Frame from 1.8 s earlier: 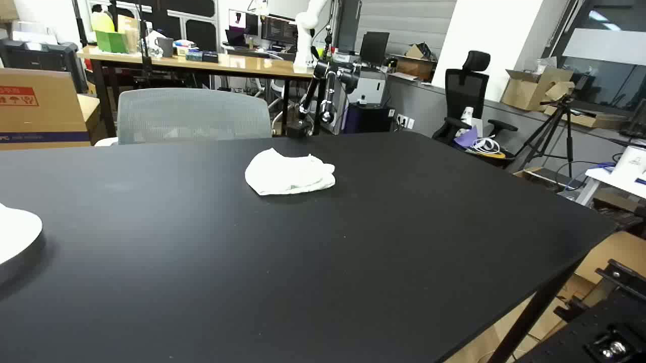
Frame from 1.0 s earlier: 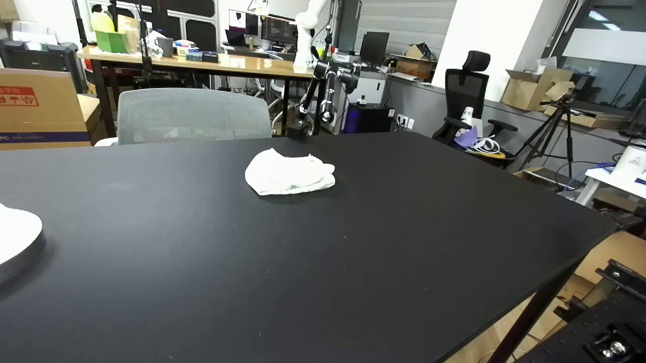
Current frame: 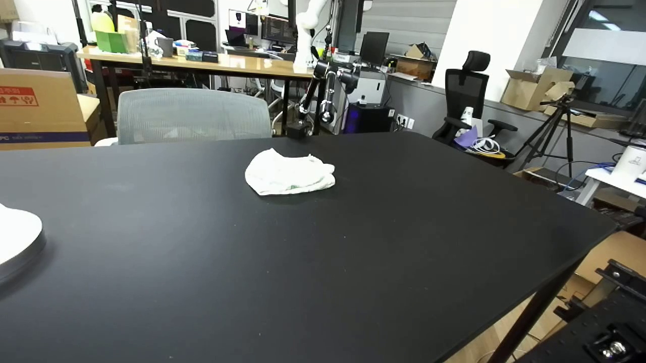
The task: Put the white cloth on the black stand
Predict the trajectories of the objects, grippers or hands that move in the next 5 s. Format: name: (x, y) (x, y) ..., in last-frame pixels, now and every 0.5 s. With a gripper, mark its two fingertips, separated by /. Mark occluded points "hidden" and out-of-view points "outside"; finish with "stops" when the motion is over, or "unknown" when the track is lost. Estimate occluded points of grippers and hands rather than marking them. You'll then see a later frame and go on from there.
gripper: (354, 31)/(294, 26) (348, 66)/(297, 58) (339, 90)/(293, 80) (328, 134)/(289, 123) (310, 143)/(273, 131) (310, 143)/(274, 131) (304, 156)/(267, 143) (296, 172)/(258, 159) (285, 176)/(260, 168) (272, 173)/(267, 171) (261, 157)/(261, 156)

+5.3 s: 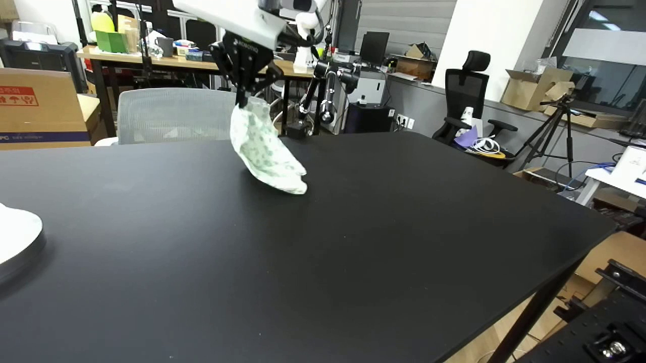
white cloth with green pattern: (264, 149) (244, 95) (273, 79) (313, 72) (347, 69) (341, 93) (335, 109) (331, 120) (328, 125) (325, 131) (323, 132)
gripper: (242, 106)/(242, 106) (244, 18)/(244, 18) outside outside outside (359, 15)/(358, 15) (352, 34)/(352, 34) (353, 48)/(353, 48) (333, 56)/(333, 56) (329, 72)/(329, 71) (335, 78)/(319, 68)

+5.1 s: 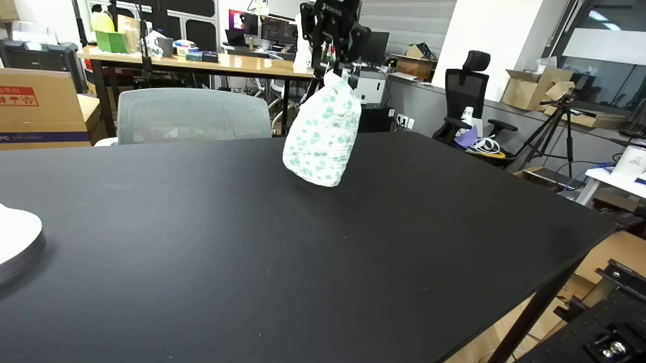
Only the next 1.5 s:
gripper: (335, 77)/(316, 66) (340, 60)/(306, 41) (337, 47)/(300, 27) (340, 59)/(291, 50)

